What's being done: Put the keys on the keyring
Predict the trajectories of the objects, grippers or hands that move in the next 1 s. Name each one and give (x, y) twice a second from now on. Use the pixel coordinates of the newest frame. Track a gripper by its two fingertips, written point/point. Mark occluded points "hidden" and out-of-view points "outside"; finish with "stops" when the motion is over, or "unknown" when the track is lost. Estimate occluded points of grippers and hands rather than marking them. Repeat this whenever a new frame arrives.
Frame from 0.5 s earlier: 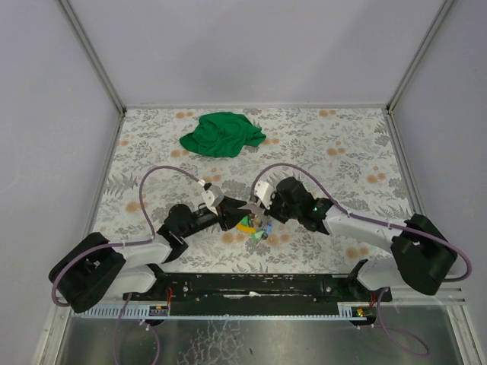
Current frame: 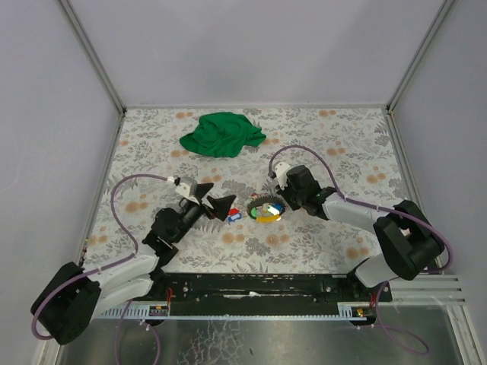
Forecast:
robot's left gripper: (214, 184)/(235, 194) (186, 179)/(209, 179) (176, 188)/(198, 184)
robot's right gripper: (288, 199)/(290, 196) (301, 197)/(325, 188) (320, 198)/(347, 196)

